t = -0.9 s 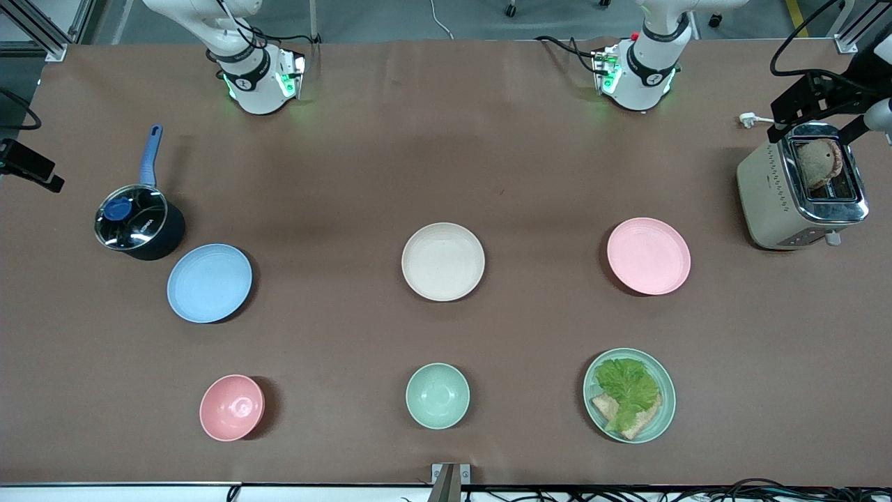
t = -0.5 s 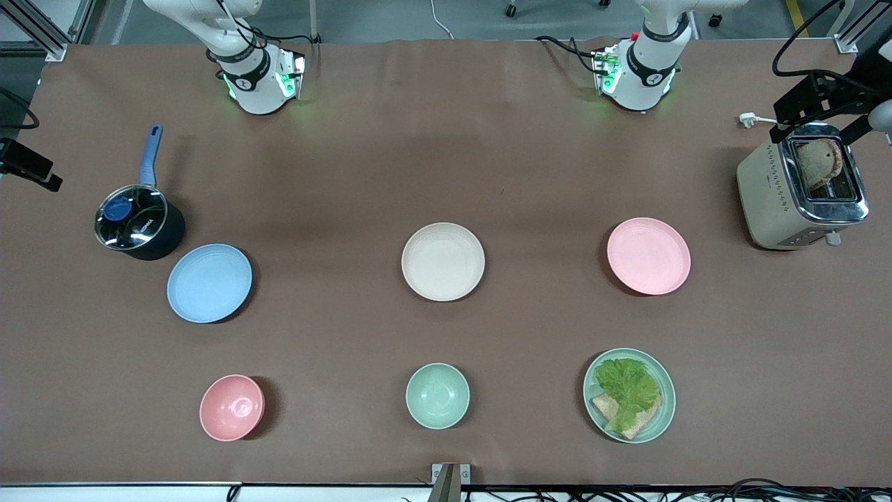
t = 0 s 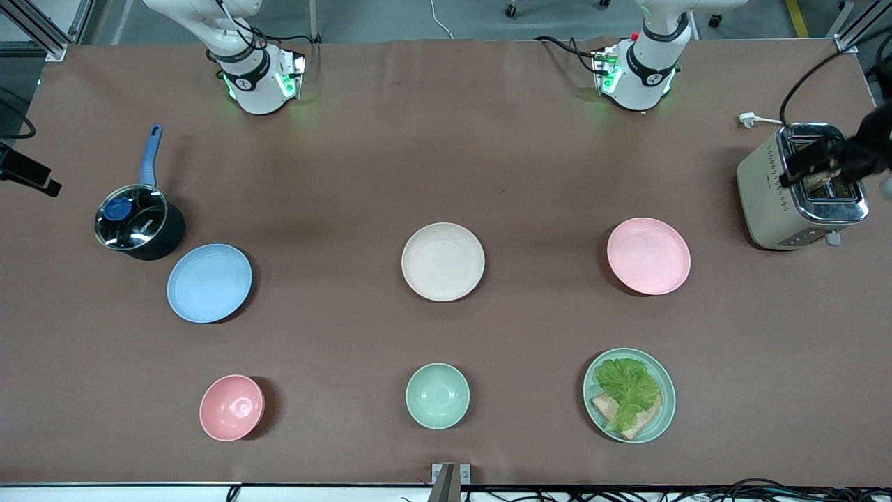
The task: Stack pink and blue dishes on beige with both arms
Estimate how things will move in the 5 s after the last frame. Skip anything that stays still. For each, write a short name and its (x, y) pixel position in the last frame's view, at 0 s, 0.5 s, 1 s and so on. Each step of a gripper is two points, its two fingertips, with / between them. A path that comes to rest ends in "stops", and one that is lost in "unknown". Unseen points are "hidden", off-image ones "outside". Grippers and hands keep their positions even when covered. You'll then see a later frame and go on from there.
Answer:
pink plate: (648, 255) (648, 255) (648, 255) (648, 256) (639, 259) (573, 257) (507, 255) (476, 255) (463, 258) (450, 260) (445, 261)
blue plate: (209, 283) (209, 283) (209, 283) (209, 283) (209, 284) (212, 289) (215, 294) (262, 283) (333, 264) (405, 244) (440, 238)
robot's left gripper: (784, 182)/(839, 180) (729, 249)/(770, 248) (688, 272)/(722, 274) (671, 265)/(693, 268) (677, 267)/(681, 268) (675, 258)/(677, 259) (550, 253)/(552, 254) (494, 248)/(497, 248) (483, 250)/(485, 250) (489, 261)/(510, 260) (585, 259)/(632, 257)
robot's right gripper: (0, 183)/(56, 191) (52, 248)/(95, 247) (129, 278)/(162, 271) (164, 285)/(188, 278) (175, 285)/(180, 284) (138, 287)/(139, 287) (140, 287)/(142, 287) (256, 285)/(257, 286) (337, 258)/(339, 258) (377, 235)/(379, 236) (400, 231)/(402, 231)

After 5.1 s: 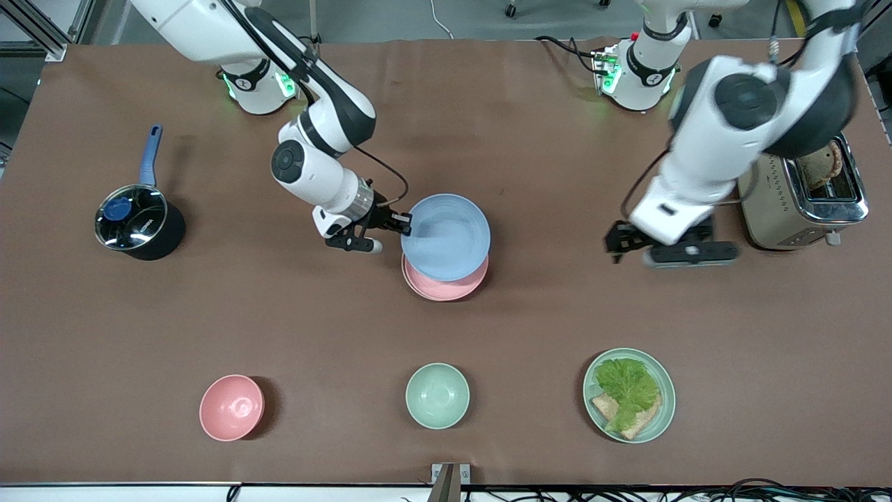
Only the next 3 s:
robot's left gripper: (617, 258)/(666, 256) (718, 216)/(778, 218) (768, 183)/(834, 184) (767, 181)/(831, 182) (800, 166)/(865, 165) (802, 153)/(867, 151) (798, 152)/(863, 153)
robot's right gripper: (407, 232)/(408, 232) (415, 236)/(419, 236) (384, 252)/(409, 254) (262, 273)/(300, 280) (107, 241)/(145, 262) outside/(41, 191) outside/(31, 180)

